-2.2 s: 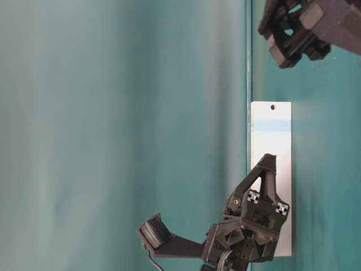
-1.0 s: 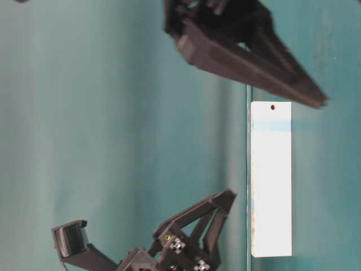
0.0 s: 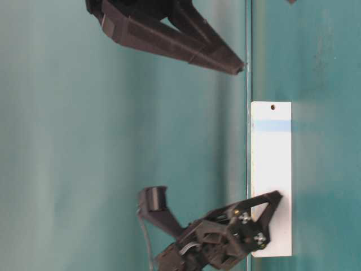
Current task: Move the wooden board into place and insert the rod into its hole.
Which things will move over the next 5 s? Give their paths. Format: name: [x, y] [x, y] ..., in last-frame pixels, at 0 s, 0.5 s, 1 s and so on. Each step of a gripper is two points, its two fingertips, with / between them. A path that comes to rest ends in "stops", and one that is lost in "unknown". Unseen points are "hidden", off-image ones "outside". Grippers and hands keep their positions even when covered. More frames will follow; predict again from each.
white wooden board: [271, 179] [271, 179] [246, 168] [230, 147] [262, 91] [308, 53] [335, 44] [339, 45] stops
left gripper: [280, 193]/[262, 198] [291, 188]/[276, 191] [267, 177]/[255, 179] [252, 157]/[243, 159] [288, 80]/[276, 84] [335, 11]/[320, 14] [360, 0]/[351, 0] [360, 0]/[355, 0] [360, 26]/[349, 30] [360, 50]/[343, 62] [360, 64]/[337, 87]
right gripper: [241, 69]/[293, 2] [231, 59]/[279, 0] [198, 61]/[241, 0] [161, 54]/[200, 0] [120, 28]/[157, 0] [103, 20]/[139, 0] [106, 18]/[141, 0] [117, 14]/[152, 0] [125, 9]/[161, 0] [165, 21]/[204, 1] [249, 55]/[290, 4]

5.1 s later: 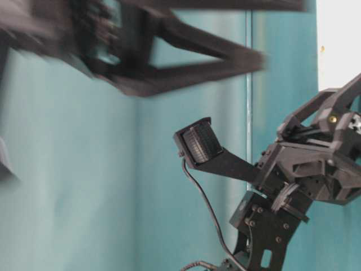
small wooden rod: hidden hidden hidden hidden hidden hidden hidden hidden hidden [245, 158] [194, 108]
left gripper: [360, 67]/[336, 91] [360, 65]/[335, 91] [360, 67]/[336, 91] [360, 68]/[336, 91] [360, 69]/[336, 91] [360, 70]/[336, 91] [360, 71]/[336, 91] [360, 72]/[337, 91] [360, 74]/[338, 92] stops
right gripper: [263, 61]/[305, 5] [349, 148]/[360, 101] outside outside outside outside outside outside [332, 215]/[334, 221] [246, 177]/[249, 185] [187, 121]/[186, 128]

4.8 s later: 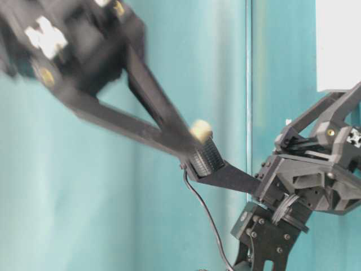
small wooden rod: [199, 133] [185, 64] [207, 45] [244, 48] [281, 52] [302, 53] [312, 54] [314, 53] [315, 53] [316, 51] [317, 49]
left gripper: [360, 76]/[340, 92] [360, 75]/[340, 92] [360, 67]/[332, 92] [360, 65]/[333, 91] [360, 64]/[334, 89] [360, 64]/[334, 89] [360, 64]/[334, 89] [360, 63]/[334, 88] stops
right gripper: [192, 148]/[193, 155] [177, 74]/[173, 80] [201, 51]/[194, 57] [238, 54]/[230, 60] [274, 57]/[267, 63] [296, 59]/[287, 66] [308, 58]/[298, 65] [311, 54]/[301, 61] [314, 50]/[303, 56] [318, 48]/[307, 55] [321, 46]/[311, 54]

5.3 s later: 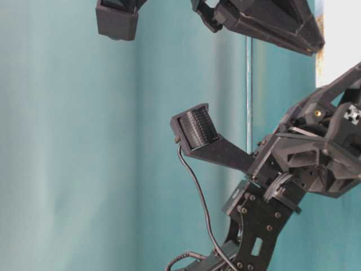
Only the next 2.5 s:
left gripper: [360, 61]/[333, 85] [360, 61]/[333, 85] [360, 63]/[333, 86] [360, 67]/[332, 90] [360, 91]/[349, 96] [336, 132]/[304, 136]
right gripper: [323, 45]/[313, 54] [323, 43]/[312, 52] [300, 14]/[273, 33] [211, 3]/[195, 21] [189, 0]/[177, 11] outside

